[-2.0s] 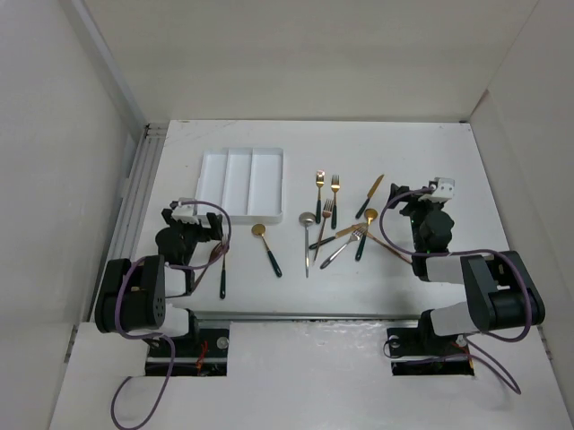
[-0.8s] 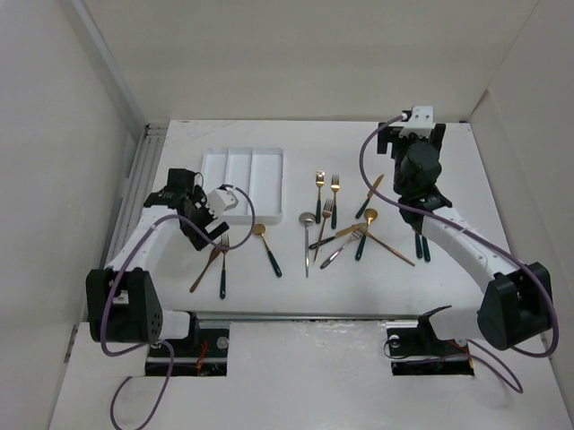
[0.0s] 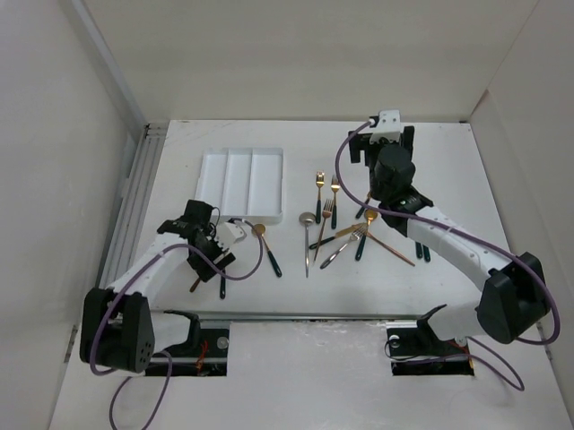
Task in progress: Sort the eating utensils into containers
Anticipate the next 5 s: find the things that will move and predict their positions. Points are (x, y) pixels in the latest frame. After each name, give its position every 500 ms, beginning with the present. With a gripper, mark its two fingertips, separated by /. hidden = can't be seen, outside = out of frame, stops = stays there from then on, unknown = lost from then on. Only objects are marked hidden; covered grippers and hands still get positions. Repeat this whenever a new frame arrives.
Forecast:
dark copper fork: (206, 266) (206, 266) (205, 268) (220, 211) (213, 175) (221, 184) stops
gold fork with green handle: (223, 266) (223, 266) (246, 284) (246, 284) (246, 284) (246, 284) (246, 284) (246, 284) (245, 283) (246, 275) (250, 234)
robot's left gripper: (196, 255)/(210, 276) (195, 267)/(204, 279) (200, 275)/(202, 277) (215, 227)/(217, 228) (214, 181)/(216, 181) (208, 191)/(216, 191) (214, 176)/(225, 185) (238, 272)/(240, 286) (238, 279)/(242, 293) (236, 283)/(237, 286) (250, 238)/(252, 241)
robot's right gripper: (361, 135)/(396, 132) (359, 142)/(394, 138) (363, 143)/(397, 139) (361, 144)/(395, 140) (353, 141)/(387, 136) (349, 139)/(383, 133) (338, 143)/(372, 136) (326, 161)/(360, 153) (330, 164)/(364, 158) (334, 167)/(369, 163) (338, 164)/(373, 161)

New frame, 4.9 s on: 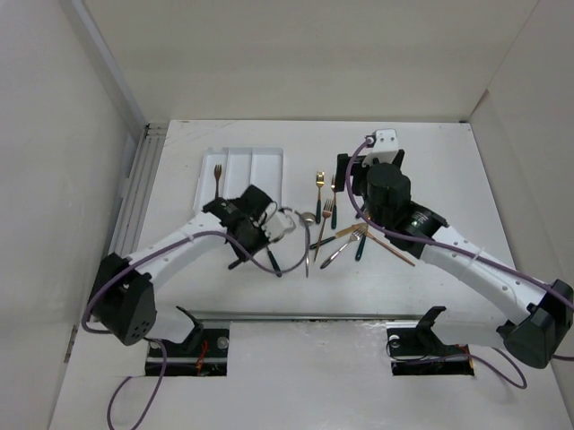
gold fork with green handle: (257, 248) (217, 162) (210, 182) stops
gold spoon with green handle: hidden (423, 234) (423, 234) (423, 234) (423, 234) (425, 235) (427, 234) (416, 180) (296, 138) (235, 167) (239, 185)
robot's left gripper: (248, 254)/(250, 258) (215, 173)/(219, 174) (210, 189)/(213, 189) (205, 186)/(214, 187) (197, 165)/(207, 165) (194, 164)/(204, 164) (193, 164)/(203, 164) (185, 158)/(195, 158) (142, 148)/(156, 145) (154, 159)/(167, 156) (158, 159)/(173, 156)
robot's right gripper: (339, 164)/(374, 162) (360, 140)/(392, 144) (402, 164)/(424, 173) (425, 214)/(436, 220) (424, 233)/(435, 238) (425, 237)/(436, 242) (427, 241)/(429, 241) (428, 198)/(429, 198) (280, 140)/(280, 140) (234, 174)/(234, 174) (231, 179)/(242, 180)

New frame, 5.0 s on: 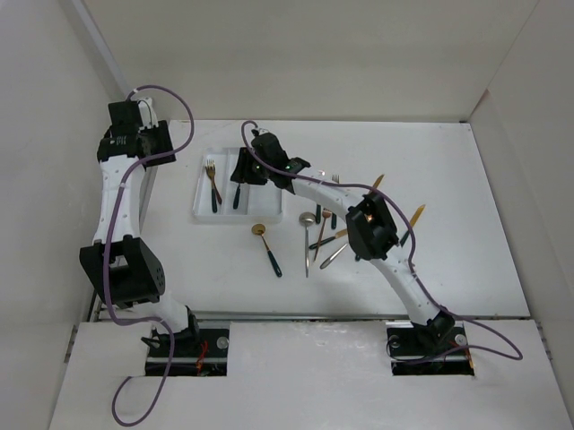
gold spoon with green handle: (267, 249) (267, 249) (267, 249) (267, 249) (268, 250) (268, 240) (261, 183) (243, 170) (233, 184) (233, 189) (233, 189)
robot's left gripper: (157, 159)/(173, 156) (208, 170)/(223, 172) (259, 244)/(276, 251) (266, 260)/(283, 264) (266, 261)/(273, 263) (270, 263)/(274, 264) (294, 220)/(298, 222) (236, 177)/(241, 178) (233, 192)/(237, 192) (228, 188)/(239, 189) (206, 154)/(220, 155)
robot's right gripper: (231, 179)/(242, 180) (248, 174)/(267, 176) (350, 170)/(370, 183) (383, 185)/(402, 201) (388, 186)/(408, 204) (391, 187)/(414, 204) (371, 177)/(397, 189) (343, 175)/(368, 182) (323, 194)/(345, 197) (305, 224)/(319, 223) (302, 230)/(309, 230)

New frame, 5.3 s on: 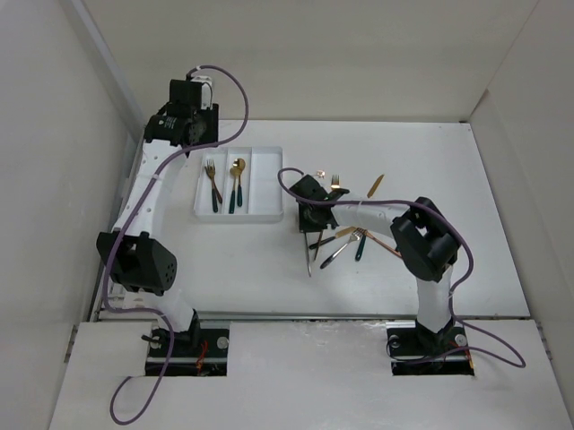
silver spoon: (307, 243) (309, 213) (304, 164) (300, 159) (276, 153) (250, 166) (238, 180) stops
robot's left gripper: (199, 138)/(213, 139) (254, 158)/(270, 166) (289, 169)/(303, 186) (300, 177)/(305, 182) (284, 170)/(286, 171) (239, 184)/(241, 184) (236, 187)/(240, 188) (232, 178)/(240, 179) (218, 154)/(233, 157) (188, 126)/(224, 127) (185, 126)/(221, 126)
robot's right gripper: (305, 230)/(305, 230) (314, 196)/(314, 196) (308, 149)/(308, 149) (300, 148)/(300, 148) (294, 140)/(313, 147) (302, 139)/(323, 147) (305, 141)/(326, 149) (318, 163)/(334, 168) (370, 202)/(389, 212) (405, 229)/(419, 239) (406, 239)/(411, 242)

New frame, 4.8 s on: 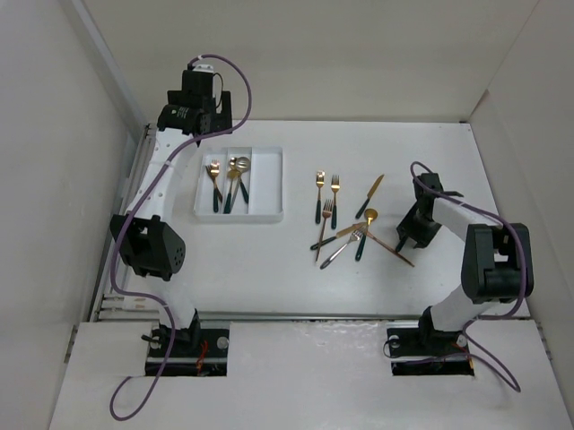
gold knife with green handle: (410, 228) (408, 212) (353, 174) (265, 160) (263, 181) (262, 185) stops
robot's left gripper: (186, 126)/(222, 126) (184, 127)/(220, 126) (181, 137)/(217, 137) (169, 146)/(206, 145) (169, 148)/(205, 148) (169, 148)/(205, 148) (177, 149)/(213, 149) (183, 149)/(219, 150) stops
robot's right gripper: (402, 237)/(414, 246) (409, 234)/(410, 235) (340, 152)/(342, 152) (265, 175)/(267, 175) (263, 195)/(268, 196) (266, 176)/(279, 179) (355, 210)/(373, 214) (377, 224)/(394, 224) (378, 235)/(395, 231) (375, 247)/(384, 243) (385, 244)/(385, 244)

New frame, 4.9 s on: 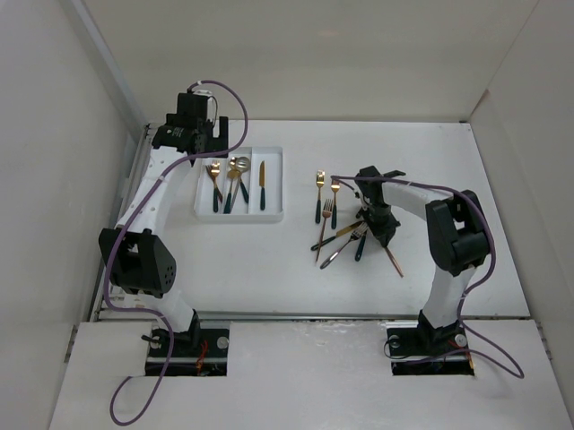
copper knife: (386, 247) (394, 233) (404, 217) (300, 154) (267, 167) (274, 187) stops
gold fork with green handle: (335, 202) (335, 202) (335, 202) (335, 202) (335, 202) (335, 202) (335, 202) hidden hidden hidden (361, 206)
robot's left gripper: (184, 149)/(220, 151) (182, 149)/(218, 151) (182, 151)/(219, 153) (181, 155)/(217, 157) (175, 157)/(212, 159) (173, 156)/(209, 157) (215, 151)/(250, 160) (309, 207)/(330, 227) (314, 219)/(325, 229) (322, 230)/(329, 237) (324, 231)/(326, 233)
robot's right gripper: (385, 244)/(385, 244) (394, 232)/(394, 232) (404, 216)/(404, 216) (302, 150)/(302, 150) (262, 173)/(262, 173) (268, 183)/(276, 184) (310, 157)/(323, 160) (400, 179)/(413, 188) (410, 178)/(424, 186) (415, 179)/(430, 187) (418, 179)/(433, 187)

